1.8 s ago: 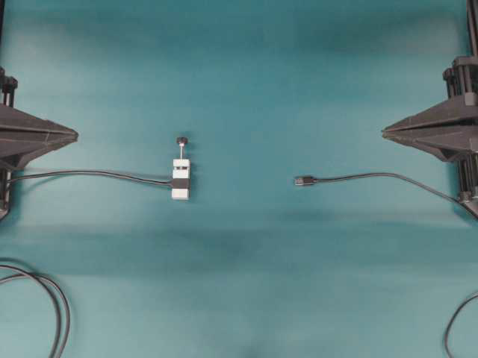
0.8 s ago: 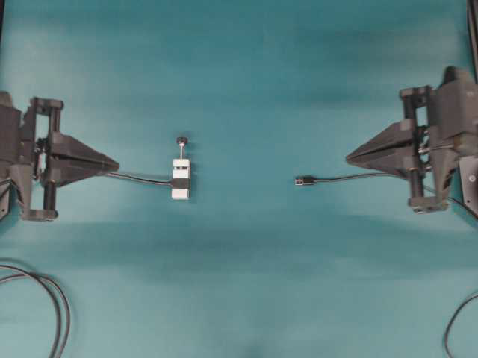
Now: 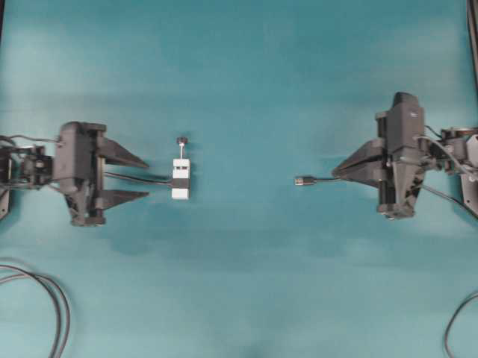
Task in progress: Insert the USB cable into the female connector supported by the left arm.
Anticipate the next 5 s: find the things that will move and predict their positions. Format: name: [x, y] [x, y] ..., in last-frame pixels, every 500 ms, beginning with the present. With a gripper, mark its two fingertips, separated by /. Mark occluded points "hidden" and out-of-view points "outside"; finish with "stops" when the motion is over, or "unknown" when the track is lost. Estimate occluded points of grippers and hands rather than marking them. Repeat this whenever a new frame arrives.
black USB cable plug: [305, 181] [305, 181] [305, 181] [305, 181] [304, 180] [302, 179] [299, 180] [275, 180] [251, 181] [228, 181] [213, 183]
robot's left gripper: [151, 163]/[150, 197] [157, 164]/[156, 194] [157, 165]/[157, 194] [157, 165]/[157, 194] [157, 165]/[157, 194] [159, 165]/[159, 194] [164, 166]/[164, 195] [162, 165]/[162, 194] [167, 166]/[167, 194] [170, 164]/[170, 193] [173, 163]/[174, 191]
robot's right gripper: [336, 172]/[336, 168] [315, 187]/[316, 162] [312, 182]/[314, 158] [312, 192]/[314, 168] [312, 188]/[313, 172] [311, 190]/[312, 177] [310, 193]/[310, 180] [286, 191]/[286, 178] [253, 184]/[253, 170] [227, 189]/[227, 175] [213, 190]/[214, 176]

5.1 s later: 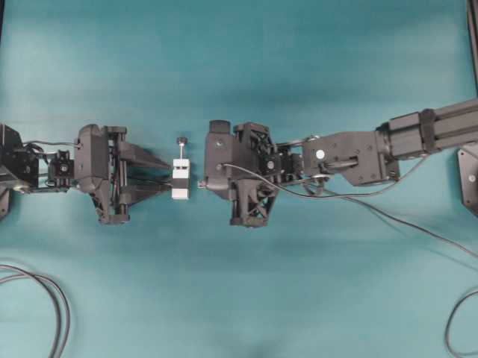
black USB cable plug: [208, 183] [203, 182] [199, 182] [198, 184] [196, 184] stops
robot's right gripper: [209, 190]/[209, 176] [205, 188]/[205, 174] [200, 188]/[200, 174] [200, 190]/[200, 177] [199, 191]/[200, 178] [194, 191]/[194, 178] [194, 191]/[195, 177] [193, 188]/[194, 174] [193, 188]/[194, 174] [193, 189]/[193, 176] [186, 190]/[186, 176]

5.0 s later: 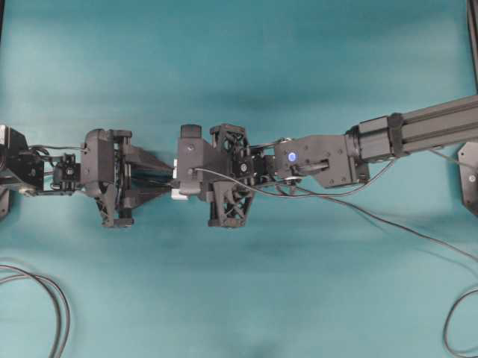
black USB cable plug: [193, 184] [194, 184] [200, 187] [204, 190] stops
female connector in silver clamp: [181, 177] [181, 177] [186, 179] [190, 183] stops
robot's left gripper: [180, 168]/[179, 197] [179, 169]/[179, 197] [179, 169]/[179, 197] [181, 172]/[180, 201] [149, 167]/[148, 196] [140, 159]/[139, 191] [93, 148]/[90, 183] [55, 140]/[50, 177] [42, 130]/[37, 168] [73, 151]/[69, 186] [73, 158]/[70, 190]
robot's right gripper: [186, 190]/[187, 176] [184, 190]/[184, 176] [189, 189]/[189, 175] [195, 193]/[197, 162] [247, 189]/[251, 148] [299, 172]/[299, 129] [356, 171]/[355, 126] [402, 156]/[402, 106] [414, 156]/[414, 104] [406, 166]/[406, 119] [410, 191]/[404, 145]

